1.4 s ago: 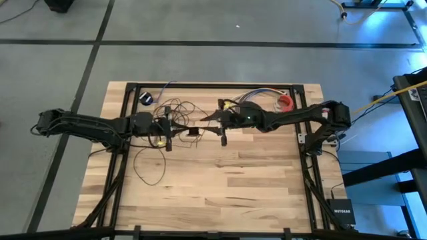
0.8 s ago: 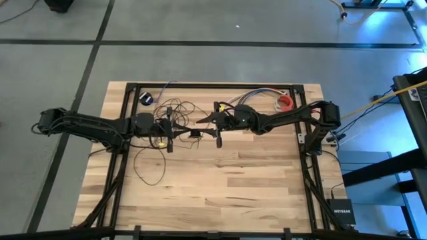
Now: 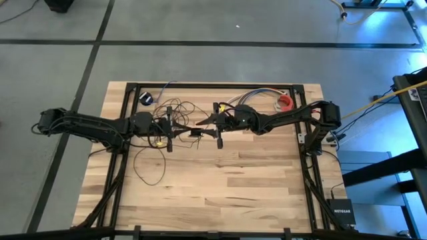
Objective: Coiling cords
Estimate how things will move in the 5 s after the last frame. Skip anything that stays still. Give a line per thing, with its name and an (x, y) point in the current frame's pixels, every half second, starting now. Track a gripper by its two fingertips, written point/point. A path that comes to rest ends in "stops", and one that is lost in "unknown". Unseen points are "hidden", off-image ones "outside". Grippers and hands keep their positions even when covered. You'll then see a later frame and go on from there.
black power adapter with cord: (195, 133) (197, 124) (198, 116) (198, 110) (199, 107) (199, 107) (198, 109) (197, 112) (199, 110) stops
robot's left gripper: (191, 129)/(191, 129) (192, 129)/(192, 129) (186, 121)/(187, 126) (184, 124)/(185, 130) (196, 121)/(197, 126) (198, 126)/(199, 131) (197, 122)/(197, 122) (187, 107)/(187, 107) (185, 108)/(185, 108) (192, 123)/(193, 128) (202, 123)/(204, 129)
robot's right gripper: (197, 130)/(196, 124) (196, 127)/(196, 126) (197, 122)/(197, 121) (202, 101)/(202, 101) (202, 103)/(202, 102) stops

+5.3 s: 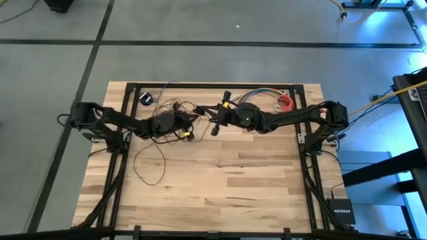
black power adapter with cord: (199, 110) (196, 111) (193, 111) (190, 109) (188, 104) stops
robot's left gripper: (200, 116)/(200, 117) (188, 106)/(188, 106) (187, 110)/(187, 110) (191, 113)/(192, 114) (194, 119)/(194, 119) (190, 123)/(190, 124) (192, 124)/(192, 125) (190, 121)/(192, 128) (189, 121)/(191, 126) (190, 122)/(191, 122) (186, 113)/(186, 113)
robot's right gripper: (202, 107)/(202, 106) (202, 108)/(202, 108) (196, 107)/(196, 107) (192, 106)/(192, 105) (191, 99)/(191, 99) (191, 99)/(191, 99) (190, 100)/(190, 99) (189, 100)/(190, 100) (190, 101)/(190, 100) (190, 101)/(190, 100) (187, 103)/(188, 103)

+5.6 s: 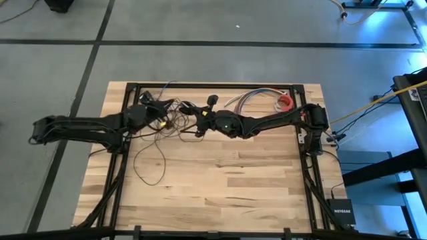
robot's left gripper: (173, 100)/(173, 100) (179, 107)/(179, 107) (191, 110)/(191, 110) (197, 117)/(197, 117) (195, 124)/(195, 124) (189, 122)/(190, 126) (189, 115)/(191, 121) (190, 117)/(191, 119) (186, 112)/(186, 112) (180, 103)/(180, 103) (176, 101)/(177, 102)

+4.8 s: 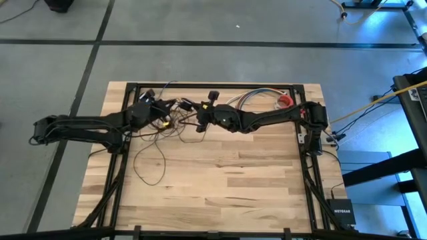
black power adapter with cord: (185, 106) (187, 107) (188, 109) (188, 118) (188, 121) (188, 121) (188, 121) (188, 121) (189, 119) (191, 113) (192, 95)
robot's left gripper: (175, 100)/(176, 100) (179, 105)/(179, 105) (173, 104)/(176, 109) (181, 108)/(183, 114) (186, 115)/(186, 119) (187, 117)/(187, 118) (187, 117)/(187, 118) (187, 117)/(187, 117) (187, 117)/(187, 117) (189, 111)/(189, 111) (188, 93)/(188, 93)
robot's right gripper: (192, 103)/(192, 103) (192, 105)/(192, 105) (195, 104)/(195, 104) (194, 114)/(194, 114) (192, 118)/(192, 118) (191, 119)/(191, 118) (190, 121)/(190, 118) (195, 114)/(196, 108) (197, 115)/(199, 108) (197, 116)/(199, 109) (218, 112)/(221, 106)

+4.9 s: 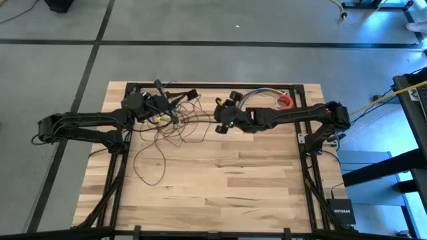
black power adapter with cord: (192, 95) (193, 98) (194, 99) (194, 100) (194, 100) (194, 100) (195, 101) (195, 102) (195, 102) (195, 103) (196, 107)
robot's left gripper: (188, 93)/(188, 93) (188, 96)/(189, 96) (189, 97)/(189, 98) (189, 98)/(189, 98) (189, 98)/(189, 98) (189, 98)/(189, 98) (189, 98)/(189, 98) (190, 103)/(190, 103) (190, 98)/(190, 98) (191, 100)/(191, 100) (192, 104)/(192, 104)
robot's right gripper: (216, 108)/(218, 102) (210, 120)/(214, 114) (203, 120)/(206, 115) (191, 119)/(194, 114) (194, 119)/(198, 113) (194, 119)/(195, 118) (191, 115)/(191, 115) (191, 112)/(191, 112) (184, 114)/(184, 113) (195, 111)/(195, 110) (207, 103)/(208, 103)

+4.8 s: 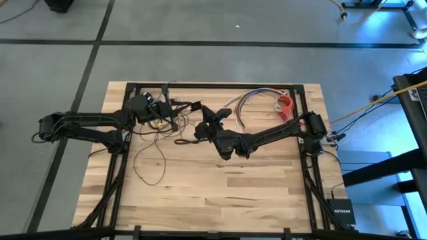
black power adapter with cord: (196, 106) (196, 109) (195, 111) (195, 111) (195, 112) (195, 112) (195, 112) (195, 114) (193, 117) stops
robot's left gripper: (191, 103)/(192, 103) (192, 106)/(192, 106) (192, 107)/(192, 107) (192, 107)/(192, 107) (192, 108)/(192, 108) (192, 108)/(192, 108) (192, 108)/(192, 108) (193, 110)/(193, 110) (192, 113)/(192, 113) stops
robot's right gripper: (203, 106)/(204, 106) (214, 105)/(214, 104) (205, 107)/(205, 106) (202, 113)/(206, 107) (204, 122)/(207, 115) (206, 125)/(210, 119) (208, 125)/(210, 122) (215, 114)/(215, 114) (205, 121)/(205, 120) (198, 121)/(198, 120) (193, 123)/(194, 121)

